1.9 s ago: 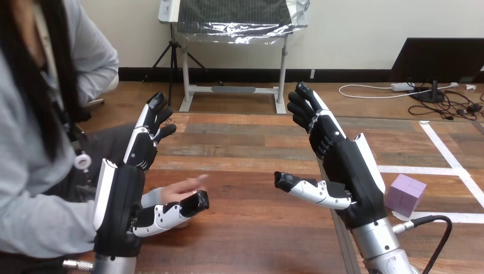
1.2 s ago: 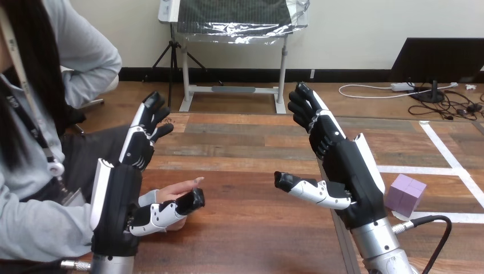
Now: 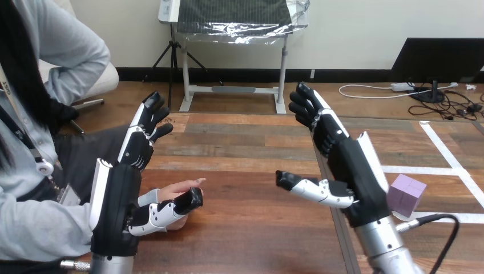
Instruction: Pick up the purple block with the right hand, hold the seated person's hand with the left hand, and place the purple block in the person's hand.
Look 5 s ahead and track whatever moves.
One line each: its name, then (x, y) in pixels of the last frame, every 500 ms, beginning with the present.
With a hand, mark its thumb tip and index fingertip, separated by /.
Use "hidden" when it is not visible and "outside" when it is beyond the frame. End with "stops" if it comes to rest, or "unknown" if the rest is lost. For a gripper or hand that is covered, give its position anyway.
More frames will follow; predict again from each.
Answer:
left robot hand: (200, 197)/(158, 95) (199, 196)/(157, 95) (197, 195)/(154, 95) (196, 194)/(154, 95) (196, 194)/(154, 95) (196, 194)/(154, 95) (196, 194)/(154, 95) (195, 194)/(153, 95) (194, 194)/(152, 95) (192, 195)/(150, 96) (191, 198)/(150, 100)
right robot hand: (278, 178)/(300, 85) (297, 158)/(315, 74) (325, 127)/(349, 48) (342, 115)/(369, 40) (353, 120)/(381, 55) (365, 128)/(392, 76) (373, 137)/(400, 92) (377, 148)/(406, 107) (380, 161)/(410, 122) (382, 173)/(413, 136) (383, 182)/(414, 147)

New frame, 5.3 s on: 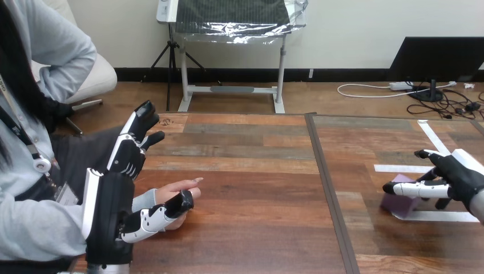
purple block: (402, 195) (400, 204) (399, 206) (398, 206) (397, 206) (397, 206) (397, 206) (397, 206) (400, 206) (403, 205) (406, 205)
right robot hand: (384, 188)/(415, 154) (381, 192)/(413, 158) (379, 195)/(410, 160) (378, 195)/(409, 160) (377, 195)/(408, 159) (374, 196)/(403, 158) (373, 198)/(400, 159) (373, 200)/(399, 159) (373, 203)/(394, 160) (374, 207)/(390, 161) (377, 211)/(388, 168)

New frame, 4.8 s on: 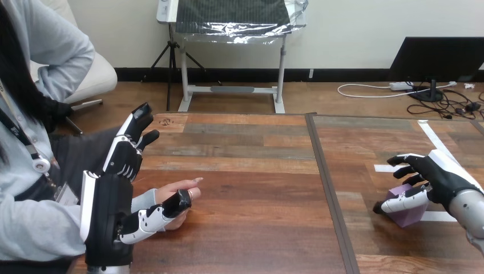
purple block: (405, 205) (407, 206) (411, 209) (415, 211) stops
right robot hand: (374, 209)/(388, 161) (379, 213)/(388, 177) (380, 213)/(390, 187) (382, 210)/(393, 187) (381, 200)/(394, 178) (375, 191)/(388, 167) (372, 186)/(384, 159) (370, 183)/(382, 151) (370, 187)/(385, 146) (367, 184)/(388, 141) (370, 185)/(393, 142)

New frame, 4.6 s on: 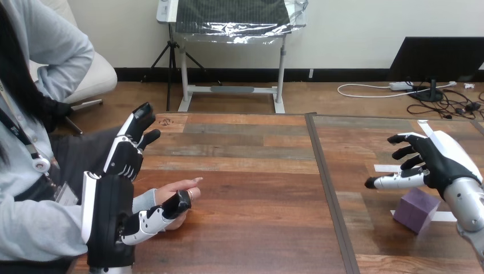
right robot hand: (366, 183)/(389, 140) (371, 186)/(394, 143) (375, 188)/(400, 145) (380, 191)/(405, 148) (380, 193)/(406, 149) (380, 195)/(407, 150) (381, 196)/(408, 152) (383, 198)/(410, 154) (382, 197)/(408, 150) (382, 190)/(407, 143) (383, 185)/(405, 138)

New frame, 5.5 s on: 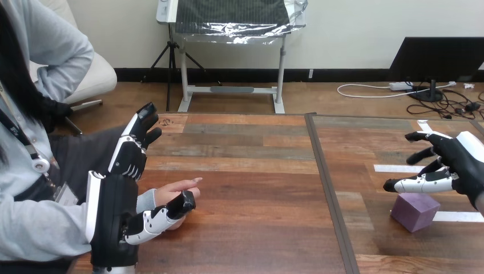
purple block: (415, 210) (415, 210) (419, 215) (423, 219) (427, 223) (429, 223) (428, 223) (428, 223) (425, 221) stops
right robot hand: (384, 185)/(406, 136) (381, 181)/(404, 133) (386, 188)/(410, 143) (391, 196)/(417, 153) (396, 204)/(424, 163) (396, 203)/(424, 162) (396, 204)/(424, 162) (397, 206)/(424, 161) (394, 204)/(420, 159) (391, 201)/(416, 156) (391, 201)/(415, 155)

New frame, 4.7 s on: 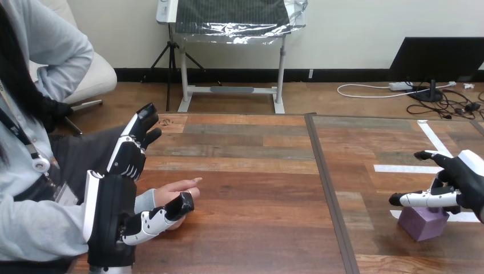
right robot hand: (390, 199)/(415, 155) (391, 202)/(414, 155) (388, 201)/(411, 154) (385, 194)/(408, 148) (382, 187)/(404, 141) (383, 177)/(404, 131) (392, 167)/(415, 120) (405, 164)/(429, 117) (406, 162)/(433, 111) (402, 156)/(431, 95) (402, 159)/(435, 92)

